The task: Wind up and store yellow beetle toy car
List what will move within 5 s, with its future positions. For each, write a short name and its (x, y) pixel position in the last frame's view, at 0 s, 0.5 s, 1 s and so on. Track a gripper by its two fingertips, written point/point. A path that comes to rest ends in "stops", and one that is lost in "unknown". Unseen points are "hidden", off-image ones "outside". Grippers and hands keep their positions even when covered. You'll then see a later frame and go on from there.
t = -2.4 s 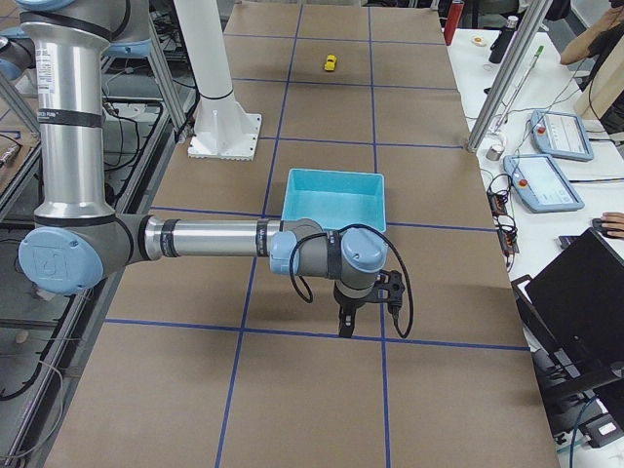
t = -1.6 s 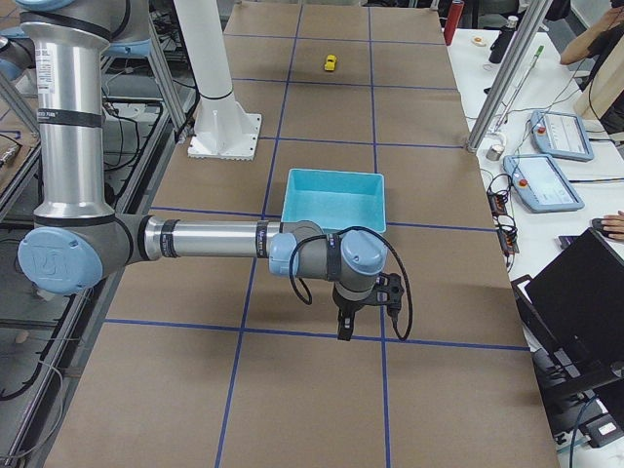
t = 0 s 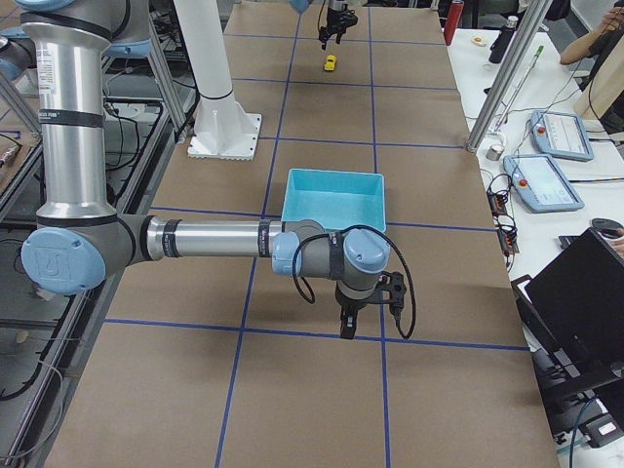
robot's left gripper: (339, 48)/(326, 53) (336, 61)/(319, 63) (341, 59)/(323, 58) (339, 58)/(321, 56) (341, 65)/(324, 63) (340, 66)/(325, 65) (341, 68)/(325, 67) (338, 71)/(325, 70) (336, 73)/(326, 72) (337, 76)/(327, 75) (341, 89)/(331, 89)
robot's right gripper: (347, 298)/(345, 333) (348, 298)/(346, 332) (347, 299)/(345, 333) (345, 299)/(343, 333) (340, 302)/(337, 336) (337, 304)/(333, 338) (331, 308)/(327, 342) (333, 307)/(329, 341) (338, 303)/(334, 337) (335, 305)/(331, 339) (333, 307)/(329, 341)

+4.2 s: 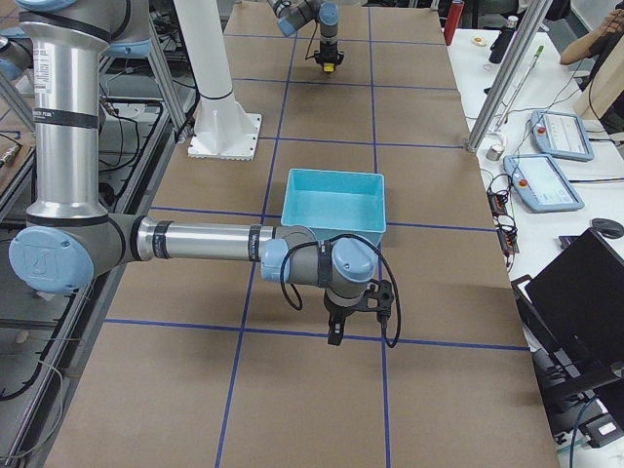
yellow beetle toy car: (330, 65) (331, 72) (332, 79) (333, 85) (333, 85) (333, 85) (333, 83) (333, 82) (332, 81) stops
robot's left gripper: (335, 73)/(326, 73) (339, 82)/(329, 82) (341, 93)/(331, 92) (340, 93)/(330, 93) (340, 94)/(330, 93) (340, 93)/(330, 92) (340, 92)/(330, 92) (339, 91)/(329, 90) (338, 90)/(328, 89) stops

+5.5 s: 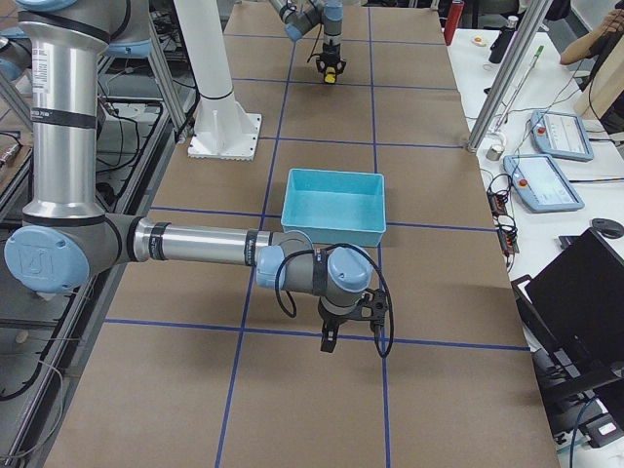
yellow beetle toy car: (331, 75) (330, 73) (330, 71) (329, 69) (329, 67) (323, 83) (316, 105) (309, 127) (301, 149) (296, 160) (296, 160)
robot's left gripper: (336, 85)/(327, 84) (336, 83)/(327, 82) (336, 82)/(327, 80) (335, 79)/(326, 78) (335, 76)/(326, 75) (336, 74)/(326, 73) (344, 66)/(327, 65) (347, 62)/(330, 61) (349, 44)/(333, 47) (348, 22)/(338, 29) (342, 5)/(340, 12)
robot's right gripper: (330, 310)/(325, 344) (330, 311)/(325, 345) (330, 311)/(325, 345) (329, 312)/(324, 346) (329, 312)/(324, 346) (329, 313)/(324, 347) (329, 313)/(323, 347) (329, 313)/(324, 347) (330, 311)/(326, 346) (333, 308)/(332, 343) (352, 253)/(359, 286)

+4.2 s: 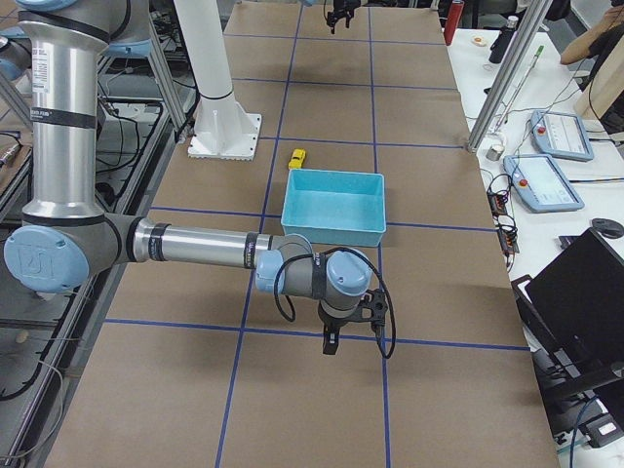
robot's left gripper: (348, 33)/(335, 38) (345, 13)/(339, 20) outside/(340, 7) outside/(342, 4) outside/(342, 4) stops
robot's right gripper: (330, 312)/(327, 347) (344, 289)/(346, 323) (349, 210)/(362, 238) (331, 149)/(353, 167) (318, 149)/(343, 156) (305, 143)/(329, 148) (292, 145)/(315, 149) (283, 151)/(305, 154) (284, 153)/(305, 156) (286, 156)/(308, 159) (288, 156)/(309, 159)

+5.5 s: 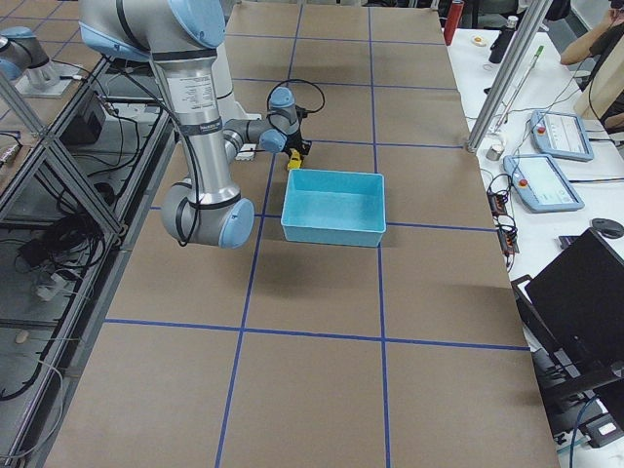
yellow beetle toy car: (294, 160) (312, 148) (327, 149) (332, 176) (330, 190) (328, 204) (327, 213) stops
robot's right gripper: (293, 158)/(304, 159) (303, 140)/(313, 142) (330, 140)/(342, 142) (327, 177)/(340, 177) (329, 199)/(342, 199) (323, 208)/(335, 209) (317, 203)/(339, 205) (318, 178)/(344, 183) (341, 176)/(365, 191) (371, 207)/(382, 237) (362, 279)/(362, 313)

